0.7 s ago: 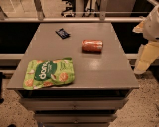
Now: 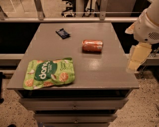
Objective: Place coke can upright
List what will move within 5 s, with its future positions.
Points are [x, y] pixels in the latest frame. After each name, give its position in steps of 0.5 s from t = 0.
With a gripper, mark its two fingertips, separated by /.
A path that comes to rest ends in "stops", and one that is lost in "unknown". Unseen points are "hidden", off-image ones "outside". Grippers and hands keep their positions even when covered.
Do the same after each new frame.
red coke can: [92, 46] [92, 46] [92, 46] [92, 46] [92, 46] [92, 46] [92, 46] [92, 46] [93, 44] [93, 40] [96, 33]
robot gripper: [130, 71]/[126, 31] [118, 64]/[117, 31] [106, 57]/[107, 31] [97, 52]/[100, 30] [95, 52]/[97, 32] [93, 53]/[95, 34] [89, 55]/[92, 36] [86, 56]/[89, 39] [86, 52]/[89, 40] [86, 46]/[89, 36] [88, 38]/[90, 29]

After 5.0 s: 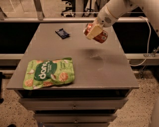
red coke can: [96, 33] [100, 34] [104, 37] [106, 41] [105, 43] [105, 44] [107, 44] [109, 47] [111, 49] [113, 52] [114, 54]
robot gripper: [88, 38]/[90, 29] [94, 37]/[95, 28] [99, 38]/[100, 30] [101, 40]/[102, 33] [101, 42]/[102, 35] [102, 42]/[102, 35] [103, 43]/[104, 36] [106, 46]/[106, 38] [108, 50]/[108, 41] [111, 53]/[110, 44] [117, 57]/[114, 45]

